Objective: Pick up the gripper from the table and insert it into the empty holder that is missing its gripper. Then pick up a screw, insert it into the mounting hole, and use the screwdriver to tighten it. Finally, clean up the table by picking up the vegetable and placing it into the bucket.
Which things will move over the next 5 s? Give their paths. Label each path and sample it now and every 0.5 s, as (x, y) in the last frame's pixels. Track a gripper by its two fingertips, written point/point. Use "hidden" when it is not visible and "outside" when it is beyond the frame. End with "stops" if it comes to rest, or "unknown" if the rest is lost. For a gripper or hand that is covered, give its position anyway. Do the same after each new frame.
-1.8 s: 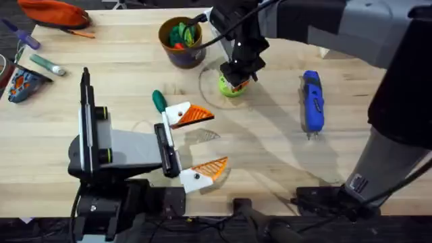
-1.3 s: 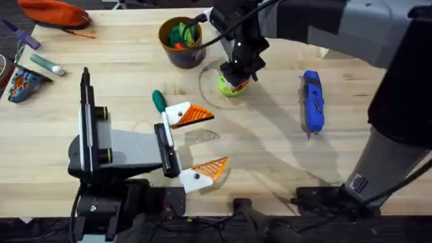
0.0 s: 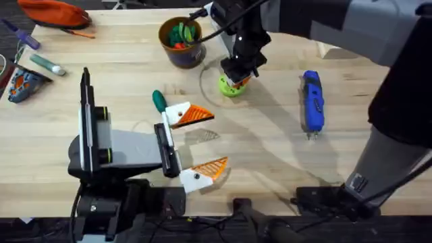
small black screw: (235, 88) (247, 77) (259, 66) (263, 70) hidden (180, 113) hidden hidden hidden hidden hidden
right gripper: (234, 86)/(236, 88) (246, 74)/(248, 77) (257, 62)/(260, 65) (262, 67)/(265, 70) (237, 76)/(240, 79) (194, 91)/(197, 93) (179, 102)/(182, 104) (177, 107)/(180, 109) (178, 109)/(181, 112) stops

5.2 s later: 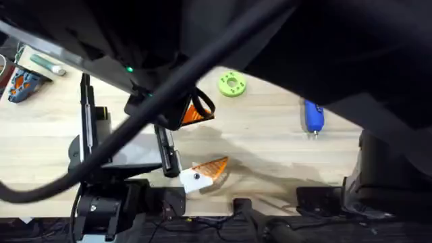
right gripper: (178, 111)/(181, 114) (178, 111)/(181, 114) (178, 110)/(181, 113) (178, 111)/(181, 114) (178, 112)/(181, 114) (178, 112)/(181, 115) (178, 112)/(181, 115) (178, 113)/(181, 115) (178, 112)/(181, 115) (172, 100)/(182, 125) (169, 92)/(183, 124)

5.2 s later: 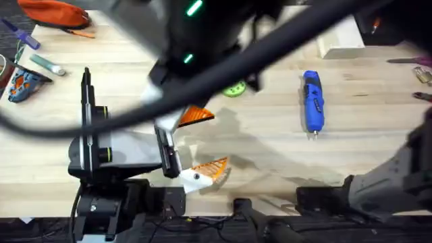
small black screw: hidden hidden hidden (180, 113) (180, 113) (180, 113) (181, 116) (183, 124) (185, 131) stops
left gripper: (214, 117)/(227, 157) (214, 117)/(227, 157) (214, 117)/(227, 157) (214, 117)/(227, 157) (214, 117)/(227, 157) (214, 117)/(227, 157) (215, 119)/(227, 154) (217, 126)/(224, 147) (220, 132)/(222, 139) stops
right gripper: (169, 89)/(184, 122) (213, 81)/(241, 100) (257, 74)/(298, 79) (290, 75)/(336, 75) (300, 83)/(340, 89) (302, 84)/(341, 91) (304, 86)/(343, 95) (304, 86)/(343, 95) (304, 86)/(342, 95) (302, 81)/(340, 90) (296, 85)/(333, 91)

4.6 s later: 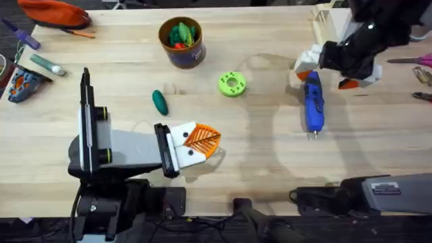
blue electric screwdriver: (313, 103) (313, 103) (313, 103) (313, 102) (314, 102) (314, 95) (323, 66) (332, 36) (315, 20) (260, 23) (219, 35)
right gripper: (301, 80)/(339, 88) (295, 86)/(331, 92) (294, 95)/(331, 99) (294, 98)/(328, 100) (300, 99)/(324, 99) (304, 92)/(325, 93) (315, 52)/(338, 54) (325, 11)/(352, 16) (308, 0)/(336, 1) (250, 1)/(264, 11) (199, 8)/(209, 46)

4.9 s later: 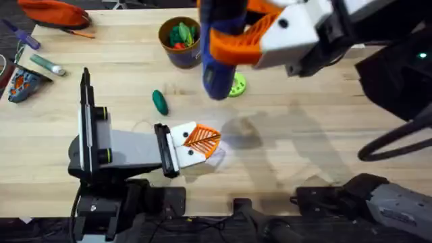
blue electric screwdriver: (222, 34) (207, 41) (187, 49) (176, 52) (169, 57) (161, 73) (159, 74) (156, 77) (154, 81) (156, 82) (158, 82)
right gripper: (201, 3)/(211, 42) (190, 26)/(198, 65) (173, 39)/(179, 77) (164, 42)/(167, 78) (158, 49)/(163, 84) (154, 66)/(157, 106) (153, 67)/(157, 106) (149, 70)/(154, 107) (147, 73)/(152, 112) (149, 73)/(154, 112) (152, 74)/(157, 112)

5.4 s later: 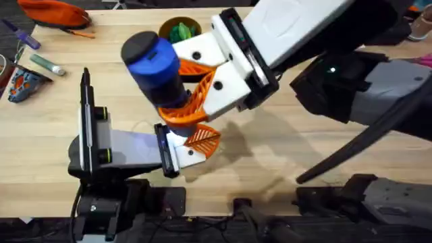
blue electric screwdriver: (160, 82) (155, 84) (155, 83) (153, 84) (153, 85) (153, 86) (152, 66) (151, 42) (175, 31) (236, 42) (298, 53)
right gripper: (154, 74)/(159, 113) (150, 76)/(155, 114) (150, 76)/(154, 114) (149, 76)/(153, 113) (149, 76)/(153, 113) (148, 77)/(153, 113) (140, 51)/(144, 82) (130, 19)/(133, 43) (152, 5)/(152, 27) (221, 19)/(215, 43) (289, 32)/(278, 59)

